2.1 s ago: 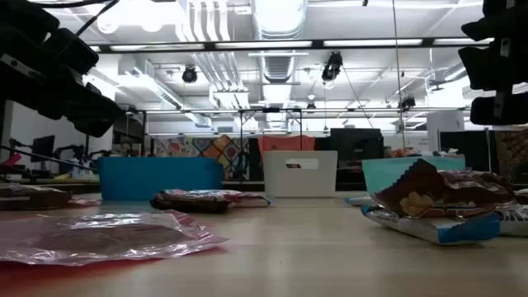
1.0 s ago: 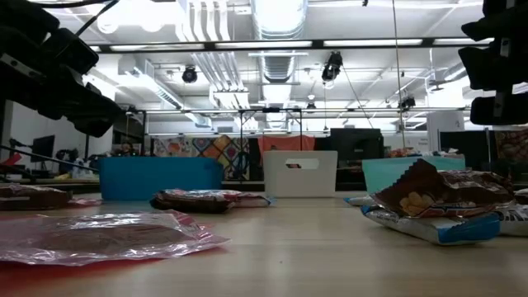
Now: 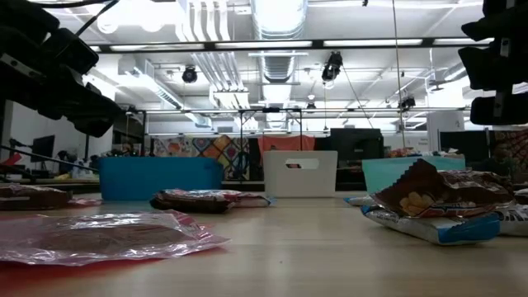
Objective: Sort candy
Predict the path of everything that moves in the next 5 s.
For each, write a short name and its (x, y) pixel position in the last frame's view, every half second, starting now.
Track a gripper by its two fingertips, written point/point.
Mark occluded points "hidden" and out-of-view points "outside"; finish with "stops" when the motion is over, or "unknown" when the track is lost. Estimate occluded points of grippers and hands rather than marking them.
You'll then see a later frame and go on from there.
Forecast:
robot's left gripper: (116, 114)/(116, 114) outside outside outside outside outside outside outside outside outside outside
robot's right gripper: (461, 63)/(461, 44) (452, 64)/(453, 45) (428, 20)/(431, 6) (421, 39)/(421, 24) (443, 17)/(443, 1) (396, 77)/(401, 83) (424, 86)/(428, 97) (422, 109)/(429, 118) (498, 161)/(508, 164) (494, 186)/(511, 185) (492, 206)/(503, 203)

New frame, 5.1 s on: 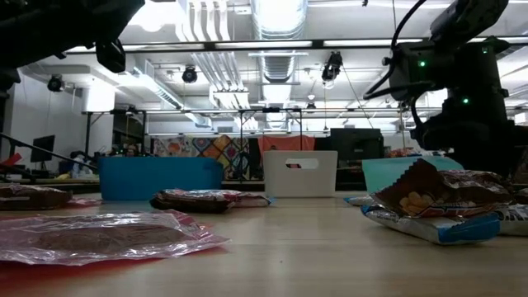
brown candy bar: (190, 201) (190, 201) (190, 201) (190, 201) (190, 201) (190, 201) (190, 201) (190, 201) (189, 201) (189, 182) (191, 132)
robot's left gripper: outside outside outside outside outside outside (149, 10)/(149, 10) (170, 82)/(170, 82) (172, 143)/(166, 141) (173, 203)/(155, 212) (162, 194)/(159, 196)
robot's right gripper: (491, 206)/(499, 204) (480, 192)/(482, 192) (467, 186)/(467, 186) (357, 101)/(357, 101) (316, 115)/(316, 115) (308, 136)/(311, 137) (311, 103)/(316, 112) (378, 86)/(376, 100) (415, 97)/(411, 112) (445, 93)/(437, 111) (444, 95)/(437, 112)

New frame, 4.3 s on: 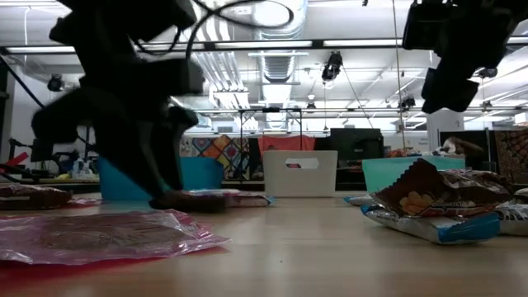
brown candy bar: (188, 201) (190, 152) (193, 103) (195, 72) (199, 112) (200, 141) (193, 156) hidden hidden hidden hidden
robot's left gripper: (175, 190)/(158, 197) (168, 205)/(158, 210) (164, 127)/(160, 127) (184, 84)/(183, 83) (185, 120)/(185, 120) (185, 147)/(184, 148) (180, 156)/(180, 157) (171, 164)/(171, 167) (158, 162)/(159, 168) (183, 128)/(185, 127) (210, 64)/(210, 57)
robot's right gripper: (435, 93)/(429, 110) (444, 95)/(437, 112) (441, 95)/(435, 113) (401, 103)/(401, 113) (388, 96)/(391, 106) (388, 96)/(391, 106) (385, 99)/(389, 109) (380, 109)/(384, 118) (382, 69)/(383, 89) (424, 89)/(431, 105) (444, 123)/(453, 132)

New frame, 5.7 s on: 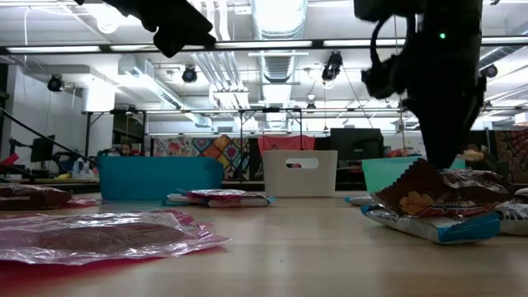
brown candy bar: hidden hidden hidden hidden (350, 97) (324, 80) (311, 73) (306, 77) (300, 80) (241, 102) (191, 136)
robot's left gripper: (213, 41)/(210, 30) (222, 52)/(219, 42) (233, 62)/(232, 53) (234, 63)/(232, 53) (254, 59)/(251, 49) (291, 69)/(291, 56) (294, 64)/(296, 51) (294, 63)/(296, 55) (293, 57)/(293, 56) (238, 84)/(238, 84) (183, 129)/(183, 129)
robot's right gripper: (439, 174)/(446, 170) (435, 197)/(443, 191) (443, 206)/(448, 202) (448, 196)/(449, 194) (398, 128)/(400, 130) (328, 93)/(330, 94) (318, 88)/(320, 89) (318, 98)/(320, 99) (315, 95)/(321, 97) (311, 77)/(319, 82) (311, 77)/(319, 82)

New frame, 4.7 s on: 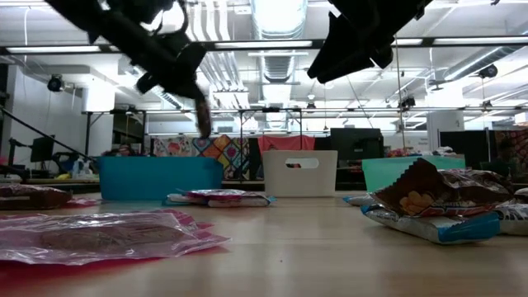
brown candy bar: (203, 116) (182, 149) hidden hidden hidden hidden hidden hidden hidden hidden hidden
robot's left gripper: (201, 100)/(201, 100) (181, 135)/(181, 135) (179, 153)/(179, 153) (177, 157)/(180, 156) (169, 157)/(178, 155) (157, 148)/(165, 148) (189, 102)/(194, 100) (200, 53)/(200, 46) (200, 56)/(201, 50) stops
robot's right gripper: (311, 77)/(319, 82) (311, 78)/(319, 82) (311, 79)/(319, 83) (311, 79)/(319, 83) (311, 79)/(319, 83) (311, 79)/(319, 84) (330, 94)/(336, 102) (363, 121)/(372, 130) (384, 152)/(393, 154) (385, 193)/(395, 190) (389, 205)/(395, 202)

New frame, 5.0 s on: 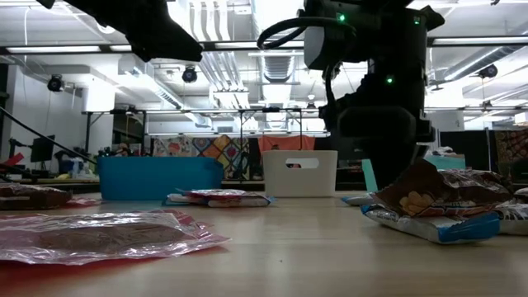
silver and blue snack bar: (374, 200) (370, 179) (347, 110) (307, 115) (295, 141) hidden hidden hidden hidden hidden hidden
robot's left gripper: (200, 57)/(200, 52) (203, 51)/(205, 47) (207, 66)/(209, 65) (205, 74)/(207, 72) (196, 84)/(196, 81) (194, 84)/(190, 77) (193, 80)/(188, 75) (191, 60)/(185, 55) (210, 110)/(203, 111) (209, 162)/(200, 169) (207, 180)/(194, 196)
robot's right gripper: (389, 205)/(395, 202) (395, 187)/(395, 187) (349, 105)/(349, 105) (310, 121)/(310, 121) (299, 147)/(299, 147) (295, 144)/(295, 140) (314, 108)/(315, 109) (336, 71)/(333, 78) (365, 71)/(361, 77) (361, 66)/(357, 73) (361, 66)/(357, 73)

